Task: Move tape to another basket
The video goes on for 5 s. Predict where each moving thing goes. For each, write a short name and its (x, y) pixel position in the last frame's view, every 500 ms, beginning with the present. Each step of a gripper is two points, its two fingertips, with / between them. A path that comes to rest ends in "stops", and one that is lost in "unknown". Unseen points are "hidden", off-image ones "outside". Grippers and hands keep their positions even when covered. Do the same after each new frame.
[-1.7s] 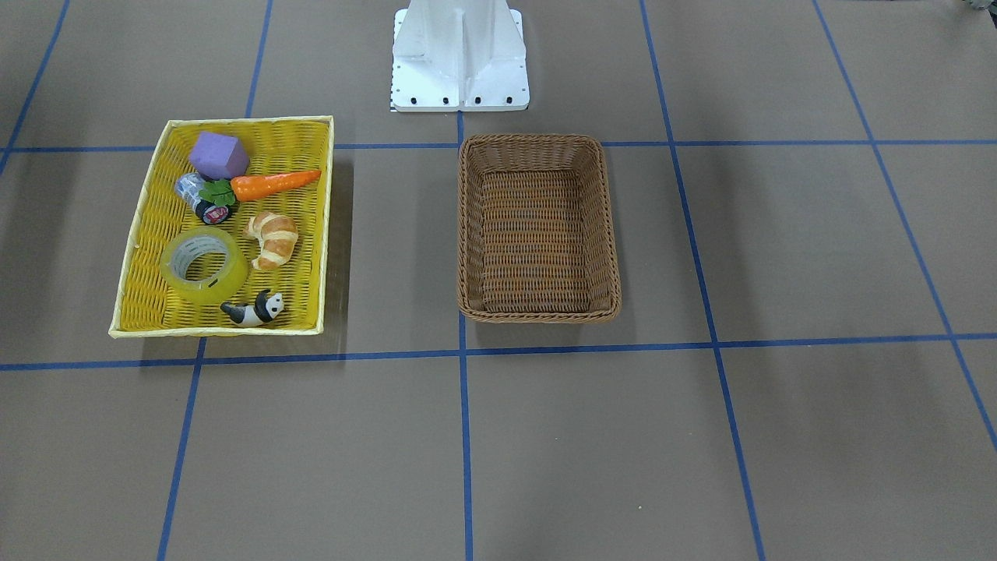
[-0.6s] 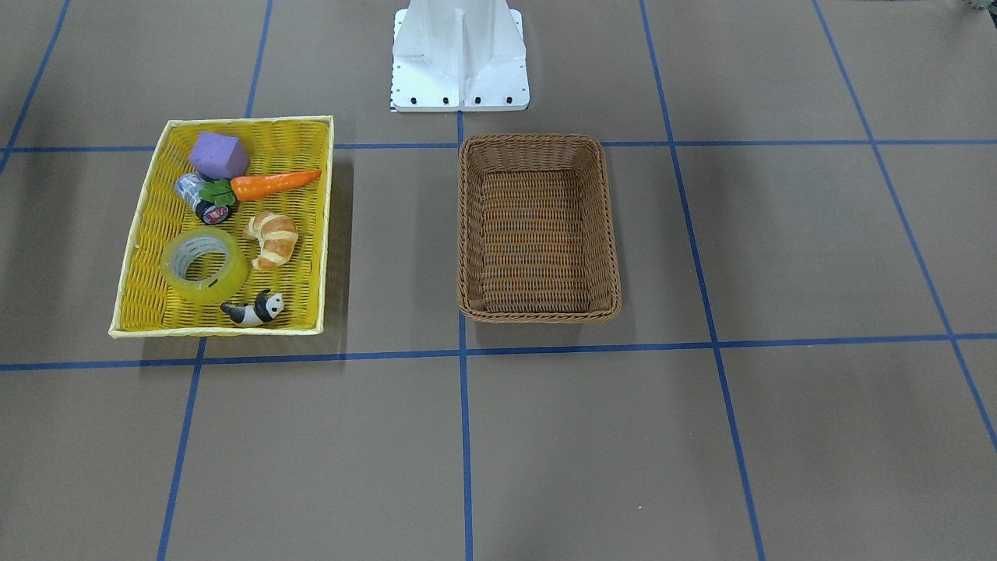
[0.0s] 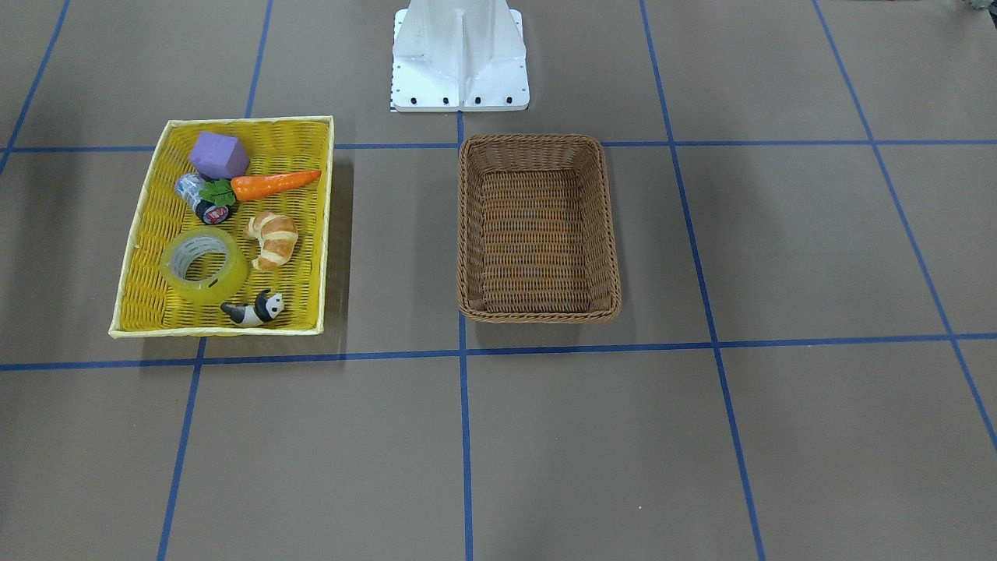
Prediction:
yellow tape roll: (204, 265) (204, 265) (204, 265) (204, 265) (204, 265) (206, 272) (211, 285) (215, 299) (265, 295) (381, 264) (474, 220)
robot's left gripper: outside outside outside outside outside outside outside outside outside/(936, 255) (797, 263)/(744, 212) (688, 220)/(648, 160)
robot's right gripper: outside outside (108, 260)/(40, 300) (181, 256)/(129, 293) (202, 257)/(154, 293) (197, 270)/(175, 287) (163, 293)/(150, 302) (137, 327)/(121, 337) (241, 319)/(224, 329) (378, 281)/(363, 291) (478, 228)/(465, 238)

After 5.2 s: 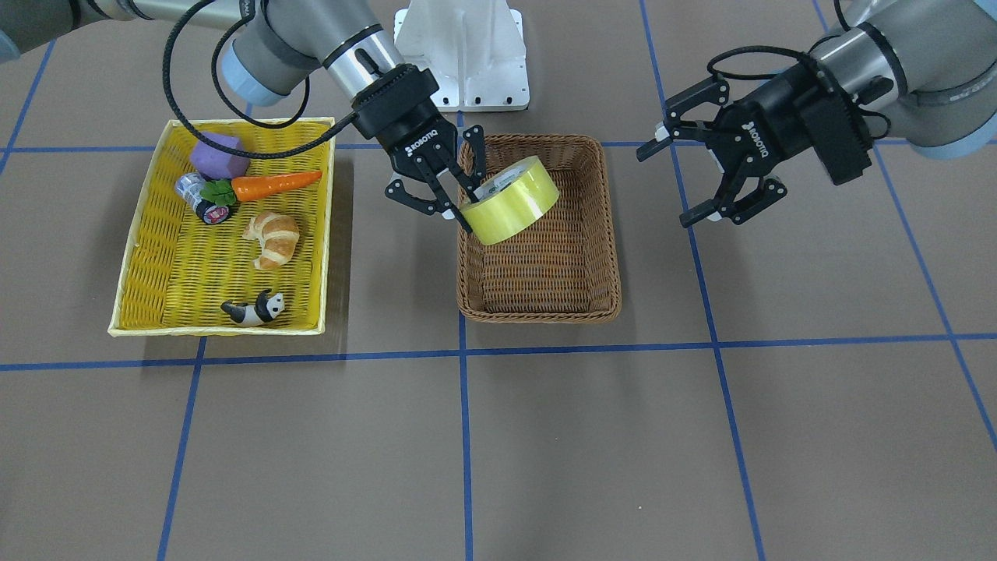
yellow tape roll: (509, 199) (529, 196) (548, 193) (552, 189) (555, 185) (559, 184) (563, 191) (567, 198) (548, 205) (528, 212) (516, 218)
robot's left gripper: (665, 219)/(625, 159) (644, 220)/(604, 162) (638, 219)/(599, 161) (626, 213)/(588, 155) (608, 203)/(572, 145) (589, 194)/(564, 152) (589, 194)/(568, 162) (596, 209)/(575, 181) (577, 214)/(557, 195) (551, 221)/(532, 207) (542, 222)/(523, 208)
robot's right gripper: (497, 217)/(484, 226) (504, 221)/(491, 229) (523, 212)/(510, 220) (531, 206)/(518, 214) (534, 201)/(521, 209) (536, 194)/(522, 203) (521, 162)/(470, 197) (444, 204)/(379, 241) (244, 286)/(168, 311) outside outside

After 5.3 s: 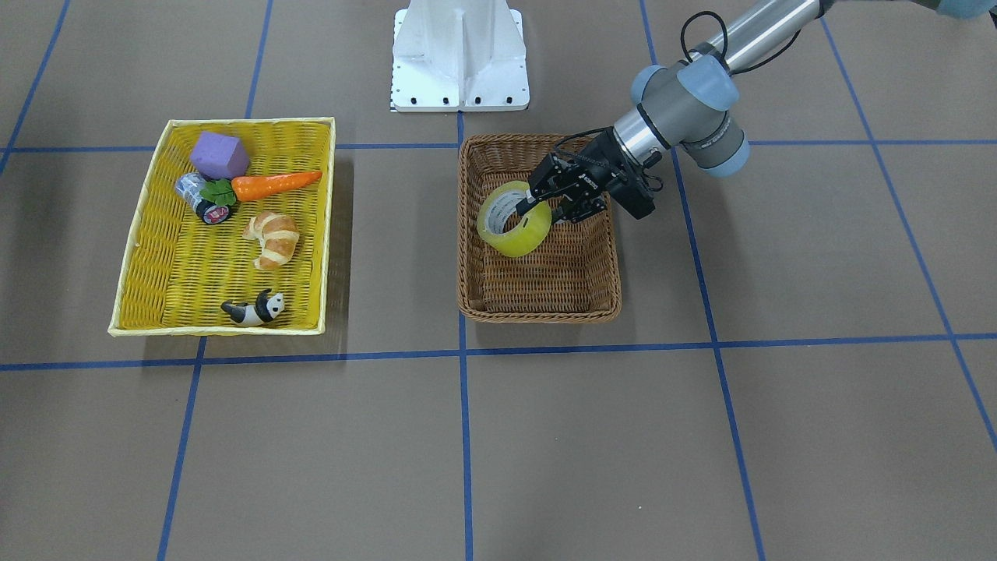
yellow tape roll: (514, 220) (524, 224) (529, 228) (533, 231) stops
robot's left gripper: (539, 224)/(520, 210) (560, 231)/(527, 204) (628, 256)/(593, 225) (818, 297)/(771, 266) outside/(971, 286) outside outside outside outside outside outside

